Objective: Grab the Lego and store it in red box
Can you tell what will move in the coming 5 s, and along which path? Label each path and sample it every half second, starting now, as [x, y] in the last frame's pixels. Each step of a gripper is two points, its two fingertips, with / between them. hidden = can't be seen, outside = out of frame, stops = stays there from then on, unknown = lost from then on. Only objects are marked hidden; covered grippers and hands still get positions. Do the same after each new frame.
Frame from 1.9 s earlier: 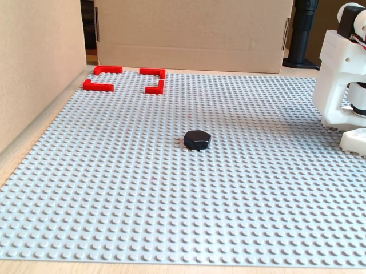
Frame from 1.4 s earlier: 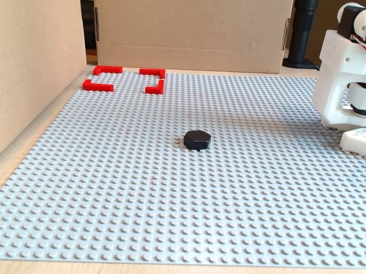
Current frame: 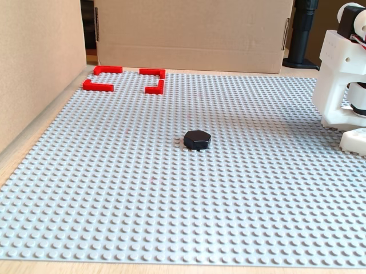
black hexagonal piece: [197, 140] [197, 140] [197, 140] [197, 140] [197, 140] [197, 140] [197, 140] [197, 140] [214, 142] stops
white robot gripper: outside outside outside outside outside [224, 92]/[205, 80] [218, 127]/[201, 113] [205, 148]/[189, 132] [209, 160]/[191, 144] [211, 133]/[195, 119] [224, 143]/[207, 128]

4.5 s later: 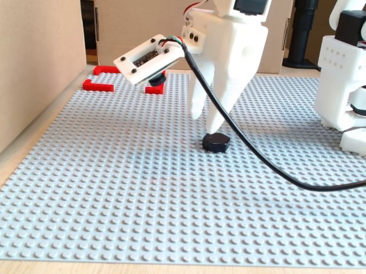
black hexagonal piece: [216, 143] [216, 143] [217, 144] [217, 145] [217, 144] hidden hidden [146, 46] [141, 69] [138, 81] [138, 81]
white robot gripper: [211, 133]/[195, 119] [224, 143]/[207, 128] [227, 152]/[211, 135] [226, 156]/[211, 140] [224, 155]/[209, 139] outside outside [136, 50]/[150, 47] [131, 73]/[145, 69] [131, 44]/[140, 42] outside

